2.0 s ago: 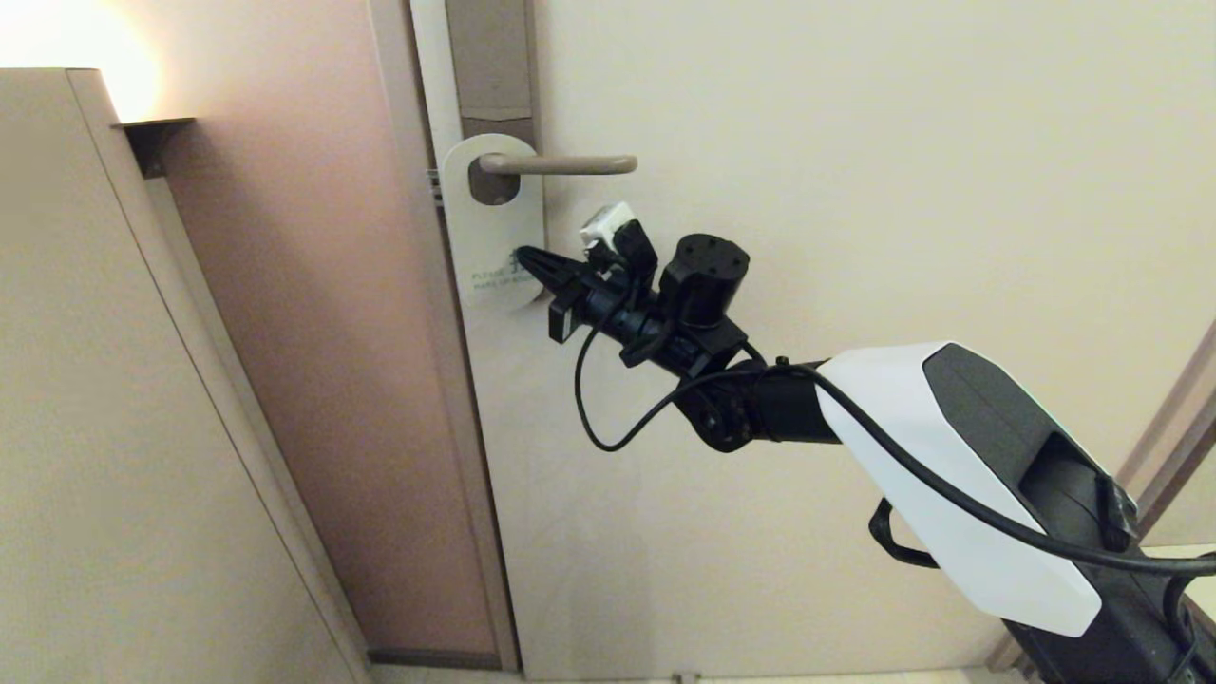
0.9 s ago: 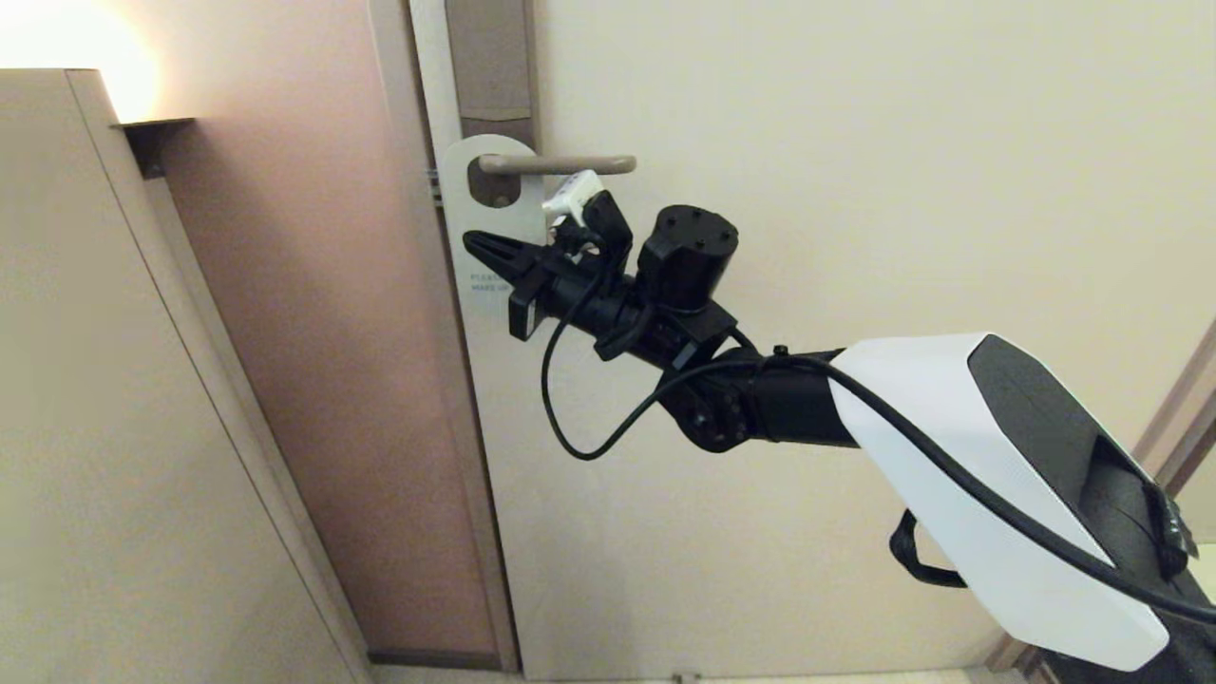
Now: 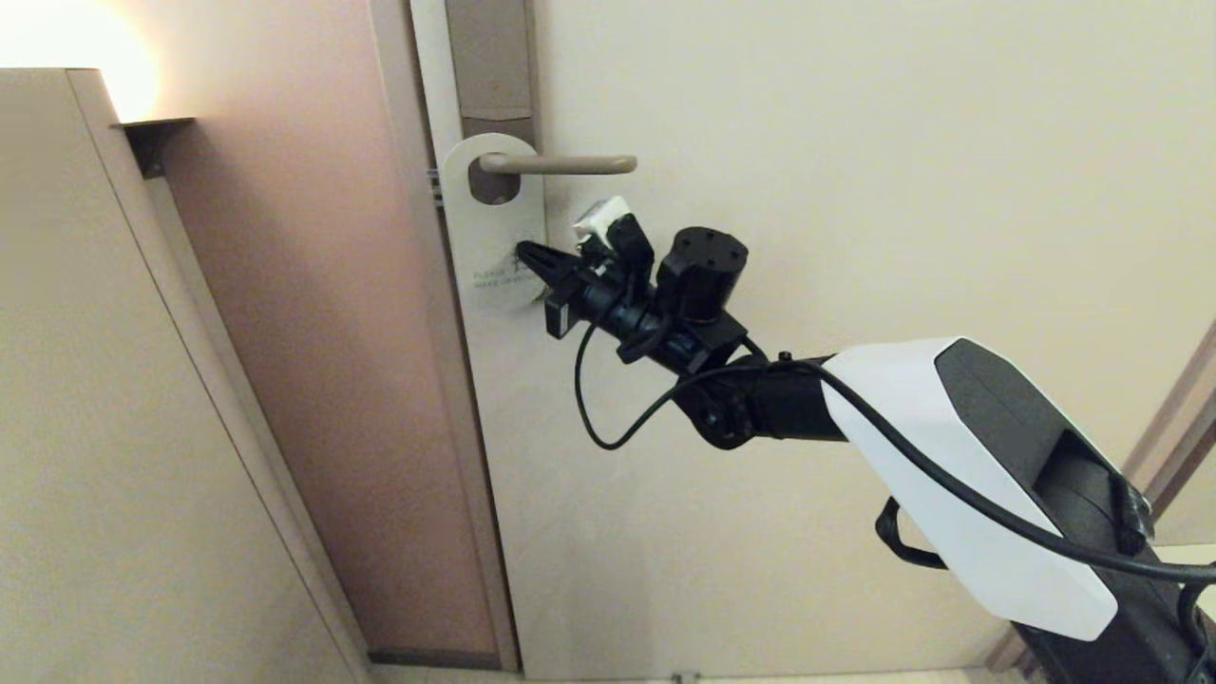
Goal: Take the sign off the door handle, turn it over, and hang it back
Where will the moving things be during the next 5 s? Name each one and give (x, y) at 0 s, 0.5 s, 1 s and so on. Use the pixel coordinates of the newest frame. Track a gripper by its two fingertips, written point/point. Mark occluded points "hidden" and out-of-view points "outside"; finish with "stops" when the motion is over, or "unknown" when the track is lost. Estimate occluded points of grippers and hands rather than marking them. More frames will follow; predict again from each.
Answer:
robot's right gripper: (521, 242)/(523, 241) (586, 257)/(588, 256) (685, 233)/(687, 232) (863, 186)/(865, 185) (1090, 205)/(1092, 204) outside outside outside outside stops

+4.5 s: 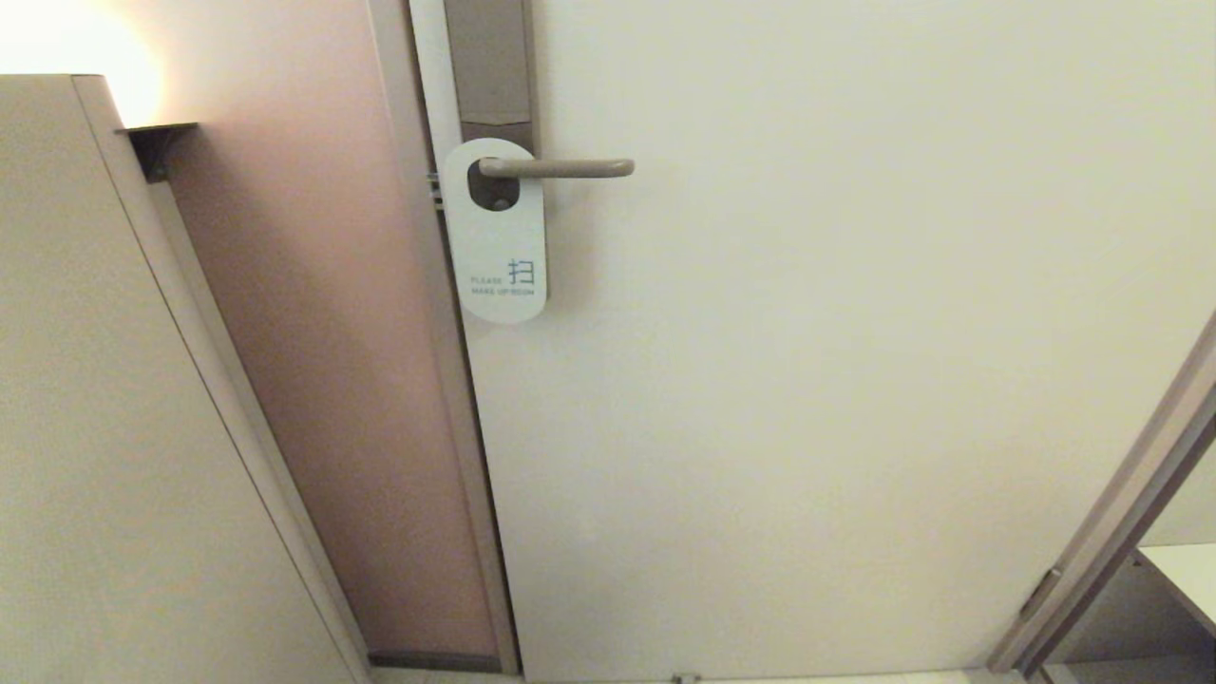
robot's left gripper: outside outside outside outside outside outside outside (58, 478)/(61, 479) (241, 358)/(243, 358) (320, 301)/(321, 301) (372, 292)/(373, 292)

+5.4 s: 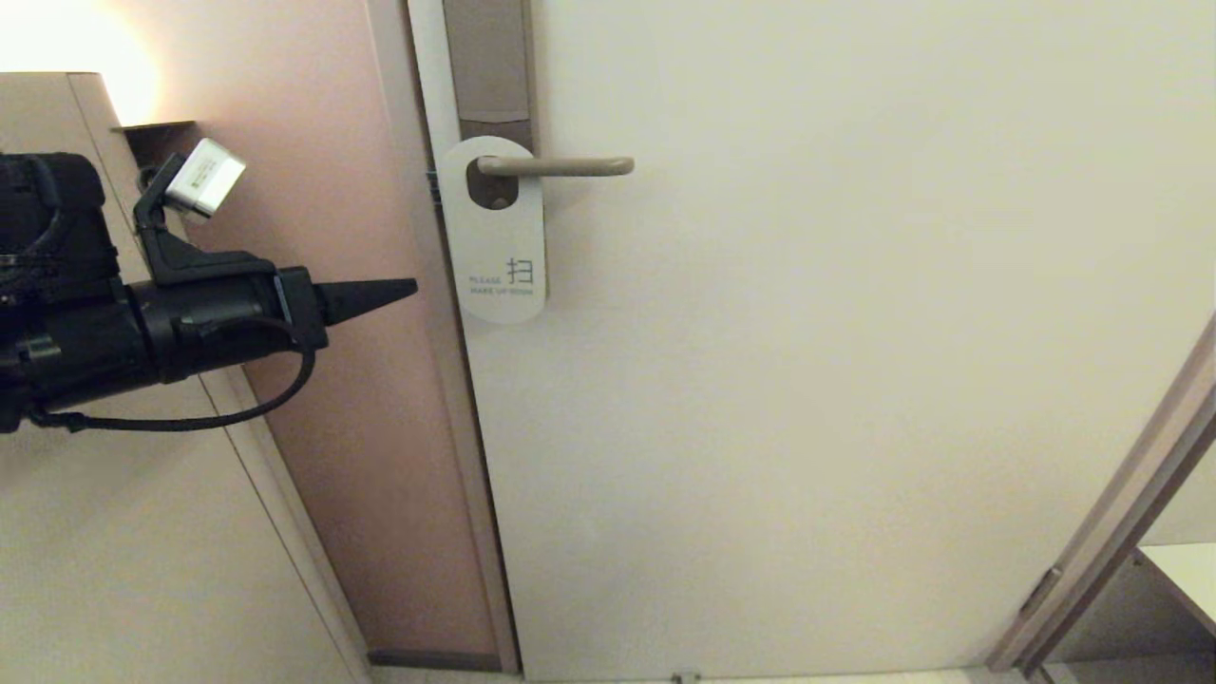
robot's left gripper: (387, 302)/(410, 300) (411, 279)/(446, 284) (436, 275)/(466, 281) (462, 268)/(479, 277) (438, 266)/(454, 274) (419, 253)/(437, 261) (433, 251)/(452, 258) (454, 258)/(472, 265) (478, 258)/(495, 267) (484, 240)/(502, 248) (509, 246)/(527, 254)

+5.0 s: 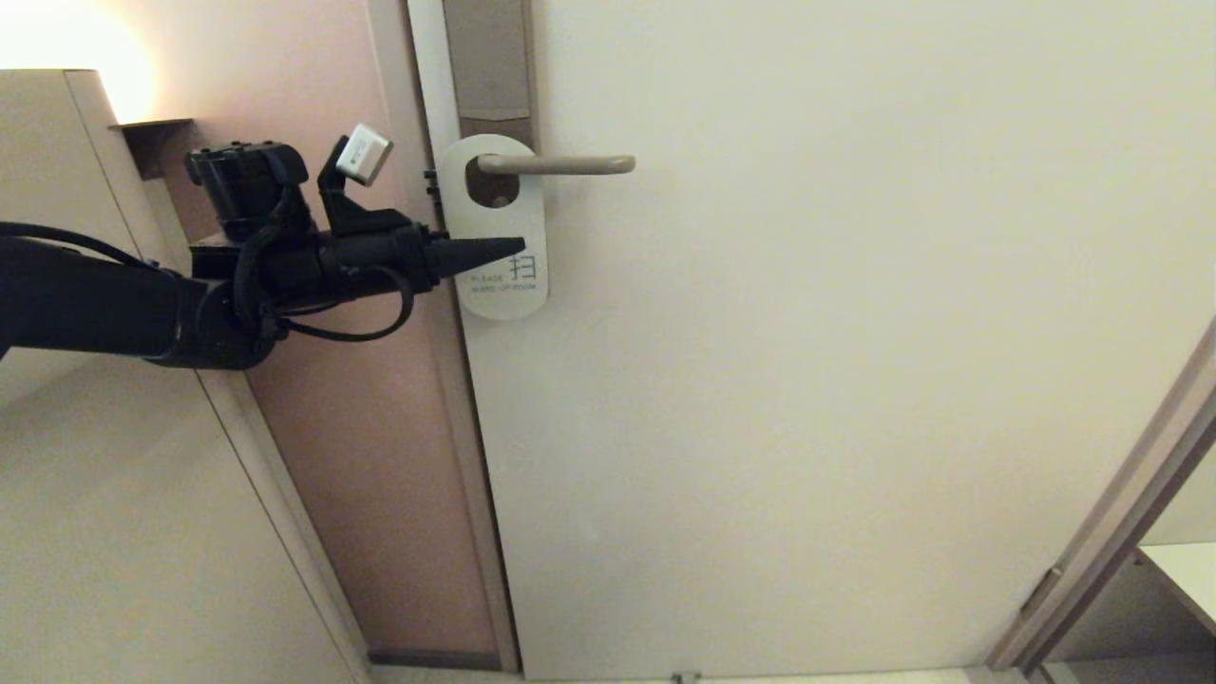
robot's left gripper: (509, 246)/(527, 254) (514, 240)/(532, 247) (514, 230)/(532, 240) (516, 226)/(528, 231) (518, 219)/(526, 222) (516, 211)/(524, 215) (519, 207)/(526, 211) (521, 204)/(529, 208) (521, 203)/(528, 208) (521, 205)/(522, 206) (519, 224)/(520, 224)

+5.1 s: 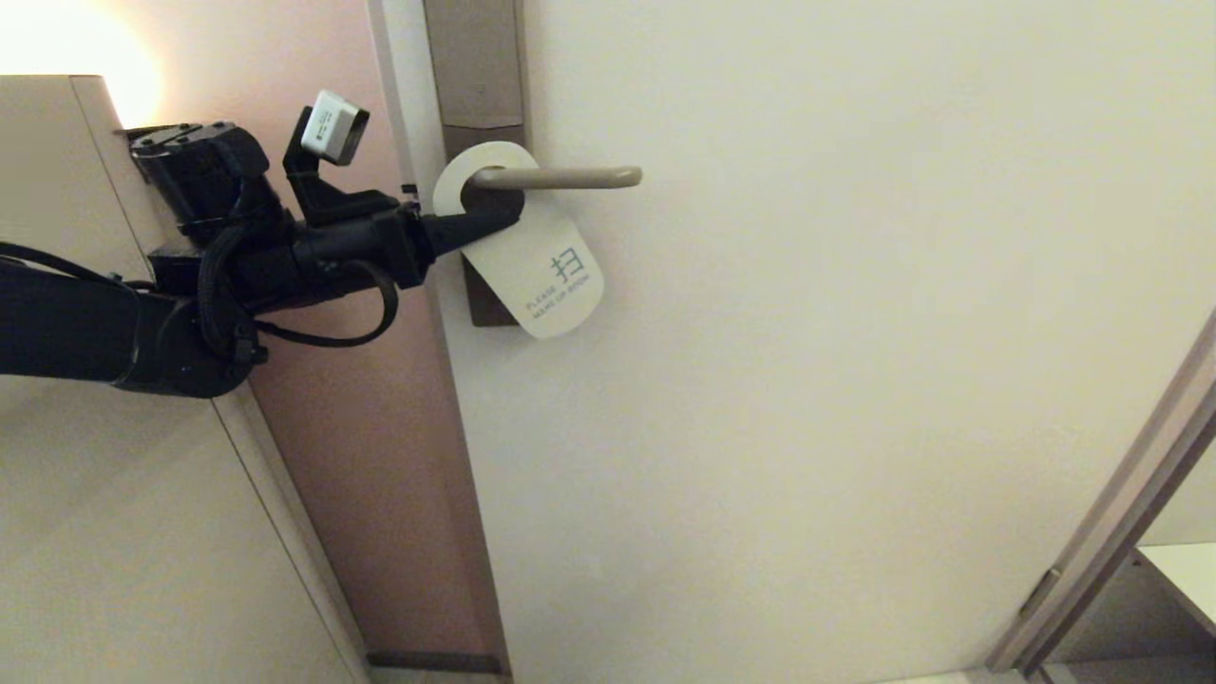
white door hanger sign: (519, 241) (517, 242) (524, 230) (490, 245) (486, 243) (489, 243) (494, 246) (508, 241) stops
robot's left gripper: (520, 228)/(520, 229) (520, 263)/(520, 263) (520, 289)/(520, 290) (519, 297)/(528, 308) (517, 288)/(529, 306) (509, 273)/(523, 296) (502, 271)/(514, 298) (494, 264)/(507, 293) (495, 271)/(508, 299) (493, 264)/(508, 292) (490, 277)/(524, 306)

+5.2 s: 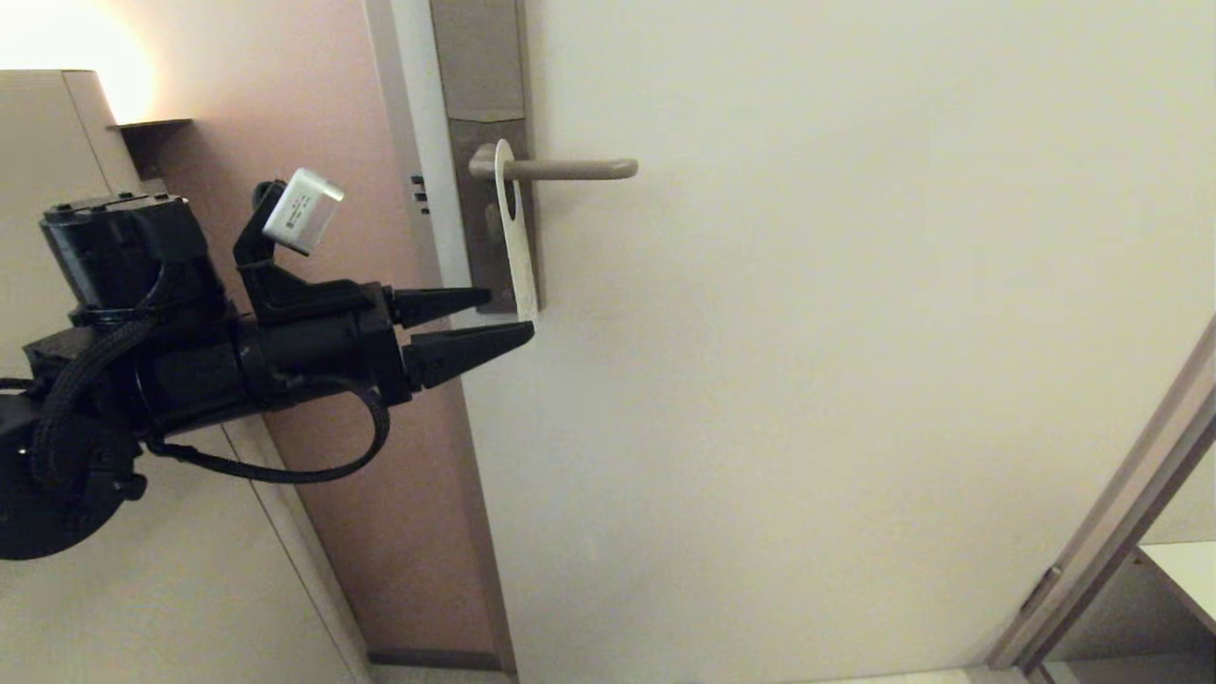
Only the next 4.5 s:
white door hanger sign: (517, 243) (515, 243) (515, 243) (510, 243) (508, 243) (511, 243) (509, 243) (515, 242) (519, 240) (531, 223)
robot's left gripper: (484, 300)/(528, 336) (458, 285)/(517, 319) (450, 272)/(516, 304) (470, 268)/(543, 294) (484, 264)/(562, 289) (484, 260)/(562, 285) (489, 260)/(554, 282) (516, 270)/(520, 271) (515, 270)/(516, 270) (525, 252)/(526, 253)

